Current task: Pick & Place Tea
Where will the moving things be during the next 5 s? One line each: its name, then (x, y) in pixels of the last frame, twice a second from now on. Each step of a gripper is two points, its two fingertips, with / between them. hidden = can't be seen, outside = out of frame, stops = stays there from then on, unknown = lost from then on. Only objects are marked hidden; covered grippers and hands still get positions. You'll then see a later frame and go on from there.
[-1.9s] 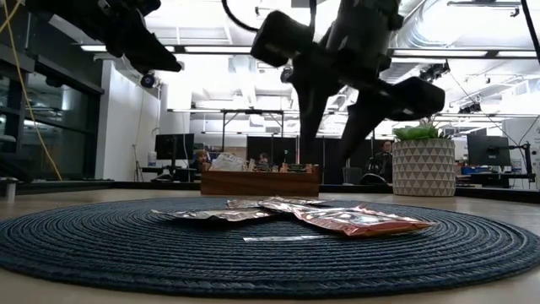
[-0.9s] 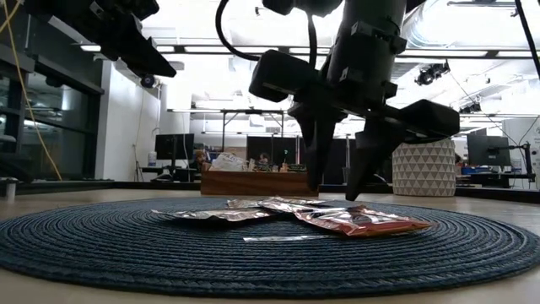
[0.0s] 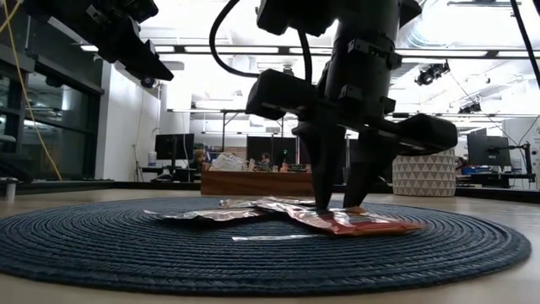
green and beige tea packet: (289, 208) (283, 206) (266, 205) (249, 205) (242, 204) (252, 204) (266, 205) (266, 206) (274, 202) (295, 199) (284, 169)
green and beige tea packet: (246, 204) (239, 203) (227, 203) (216, 203) (199, 202) (180, 202) (178, 206) (178, 208) (186, 208) (204, 207) (205, 207)
red foil tea packet: (354, 221) (346, 221) (326, 222) (305, 222) (300, 215) (323, 203) (352, 203) (354, 207) (351, 205) (371, 212) (372, 212)
shiny foil tea packet: (208, 215) (197, 215) (179, 215) (162, 215) (162, 212) (198, 209) (244, 213) (261, 219) (262, 222) (281, 220) (283, 220)
reddish foil tea packet: (290, 202) (284, 201) (275, 201) (265, 201) (245, 200) (217, 199) (208, 201) (203, 202) (210, 202) (224, 202) (225, 202)
round blue woven placemat: (260, 246) (251, 246) (238, 246) (225, 246) (209, 239) (208, 237) (240, 251) (257, 252) (260, 252) (268, 252) (269, 252)
robot's right gripper: (322, 216)/(345, 221) (331, 233)/(342, 235) (285, 222)/(328, 234) (279, 238)/(322, 248) (282, 237)/(314, 242) (283, 224)/(291, 216) (326, 235)/(311, 227) (316, 231)/(311, 227) (314, 228)/(314, 228) (309, 188)/(309, 188) (289, 122)/(289, 122)

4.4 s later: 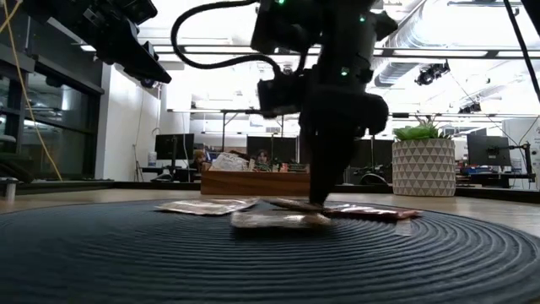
green and beige tea packet: (297, 205) (286, 175) (276, 145) (271, 132) (262, 149) (254, 163) (261, 164) stops
robot's right gripper: (313, 205)/(313, 205) (293, 130)/(293, 130) (276, 111)/(276, 111) (280, 114)/(280, 114) (263, 127)/(263, 127) (262, 150)/(262, 150) (268, 151)/(268, 151) (266, 150)/(266, 150) (264, 151)/(264, 151) (265, 151)/(265, 151) (260, 135)/(263, 131)

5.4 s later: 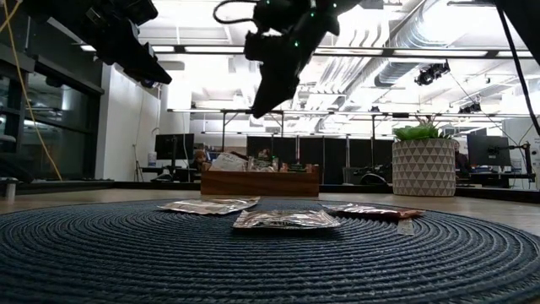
green and beige tea packet: (207, 207) (207, 207) (207, 207) (207, 207) (211, 205) (221, 198) (222, 198) (217, 197) (212, 196) (220, 179) (247, 142)
shiny foil tea packet: (286, 220) (286, 220) (286, 220) (286, 220) (286, 220) (296, 220) (297, 220) stops
robot's left gripper: (171, 81)/(164, 74) (169, 89)/(163, 82) (180, 104)/(171, 91) (170, 163)/(154, 155) (175, 205)/(161, 201) (172, 231)/(161, 230) (174, 230)/(164, 230) (177, 228)/(168, 227) (175, 228)/(164, 227) (174, 184)/(158, 176) (175, 165)/(166, 159)
robot's right gripper: (253, 111)/(255, 115) (239, 127)/(252, 143) (237, 153)/(256, 172) (239, 156)/(258, 174) (239, 156)/(260, 175) (239, 153)/(264, 175) (244, 166)/(270, 185) (233, 185)/(256, 203) (244, 192)/(244, 193) (239, 187)/(239, 187) (282, 123)/(282, 123)

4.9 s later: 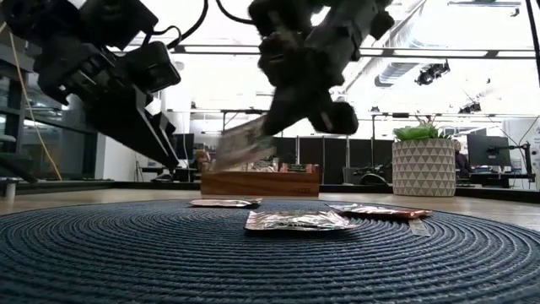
green and beige tea packet: (243, 145) (264, 131) (286, 117) (292, 104) (291, 104) (290, 104) (289, 104) (288, 105) (286, 108) (278, 110) (261, 116)
robot's left gripper: (173, 167)/(163, 160) (185, 159)/(179, 152) (235, 107)/(238, 98) (266, 86)/(268, 78) (291, 84)/(293, 75) (297, 93)/(299, 85) (297, 93)/(299, 86) (297, 91)/(297, 91) (296, 93)/(296, 93) (292, 91)/(292, 91) (250, 108)/(250, 108)
robot's right gripper: (264, 131)/(265, 131) (301, 100)/(301, 100) (310, 104)/(310, 104) (309, 98)/(309, 98) (308, 97)/(308, 97) (307, 97)/(307, 97) (306, 97)/(306, 97) (305, 97)/(305, 97) (308, 86)/(308, 88) (351, 82)/(354, 87) (359, 72)/(363, 80)

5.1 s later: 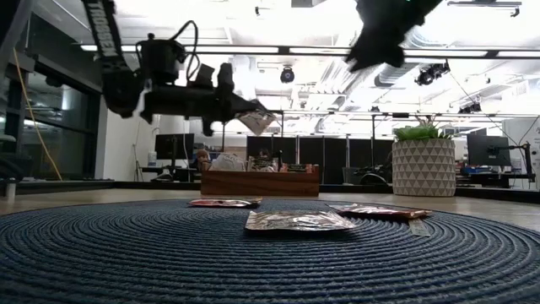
green and beige tea packet: (256, 117) (271, 88) (279, 74) (279, 74) (280, 73) (280, 74) (281, 77) (285, 85) (276, 111) (268, 137) (269, 158)
robot's left gripper: (256, 105)/(256, 105) (271, 76)/(271, 76) (277, 62)/(277, 62) (277, 61)/(277, 61) (277, 61)/(277, 61) (277, 61)/(277, 61) (278, 62)/(278, 62) (277, 63)/(277, 61) (257, 68)/(255, 57) (231, 58)/(227, 45) (227, 60)/(222, 46)
robot's right gripper: (344, 63)/(349, 72) (292, 42)/(294, 54) (295, 49)/(297, 58) (298, 53)/(298, 60) (286, 59)/(285, 67) (286, 61)/(285, 68) (288, 67)/(288, 68) (291, 78)/(291, 78) (292, 116)/(292, 116) (276, 134)/(276, 134) (272, 155)/(272, 155)

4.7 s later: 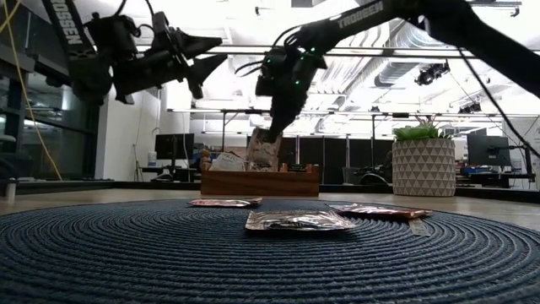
green and beige tea packet: (264, 148) (272, 165) stops
wooden tea box: (260, 182) (271, 182) stops
robot's left gripper: (228, 55)/(223, 41) (227, 60)/(222, 46) (227, 62)/(222, 48) (227, 62)/(222, 47) (227, 61)/(221, 47) (227, 61)/(219, 46) (232, 73)/(218, 55) (213, 126)/(197, 107) (218, 122)/(202, 104) (273, 106)/(260, 89) (301, 121)/(287, 103)
robot's right gripper: (270, 138)/(270, 138) (275, 161)/(275, 161) (276, 162)/(276, 162) (277, 163)/(277, 163) (276, 145)/(275, 145) (305, 79)/(303, 85) (297, 71)/(294, 80) (288, 136)/(291, 143) (369, 150)/(367, 154) (392, 144)/(394, 145) (412, 125)/(426, 132)

